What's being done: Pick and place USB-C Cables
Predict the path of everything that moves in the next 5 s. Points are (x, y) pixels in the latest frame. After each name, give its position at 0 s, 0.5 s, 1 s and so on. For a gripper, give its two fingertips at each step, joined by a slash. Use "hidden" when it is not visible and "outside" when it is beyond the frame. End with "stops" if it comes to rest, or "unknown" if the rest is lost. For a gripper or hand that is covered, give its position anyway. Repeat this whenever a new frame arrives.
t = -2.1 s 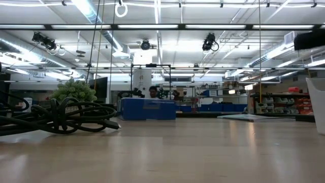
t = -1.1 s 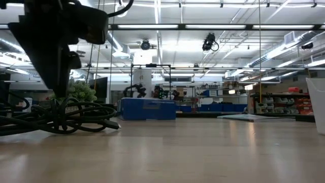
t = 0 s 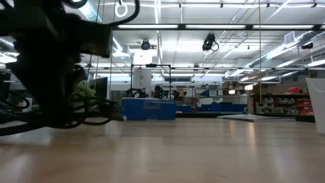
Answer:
bundled black USB-C cable: (63, 114) (160, 41) (200, 8) (204, 6) (208, 7) (221, 11) (250, 14) hidden hidden hidden hidden
white plastic bin: (318, 105) (318, 105) (318, 105) (318, 105) (318, 105) (318, 105) (320, 103) (323, 98) hidden hidden hidden
robot's left gripper: (66, 123)/(59, 123) (167, 45)/(168, 44) outside outside outside outside outside outside outside outside outside
robot's right gripper: outside outside/(272, 4) outside outside outside outside outside outside outside outside outside

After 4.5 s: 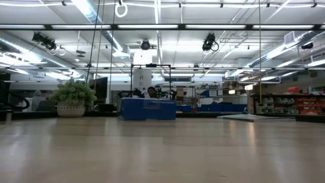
robot's left gripper: outside outside outside (143, 8)/(142, 5) (127, 30)/(126, 27) (121, 31)/(123, 28) (103, 35)/(105, 31) (93, 36)/(94, 32) (92, 43)/(92, 40) (93, 38)/(92, 34) (93, 39)/(92, 34)
robot's right gripper: outside outside outside outside outside/(265, 2) (254, 18)/(253, 18) (260, 23)/(260, 23) (263, 30)/(263, 30) stops

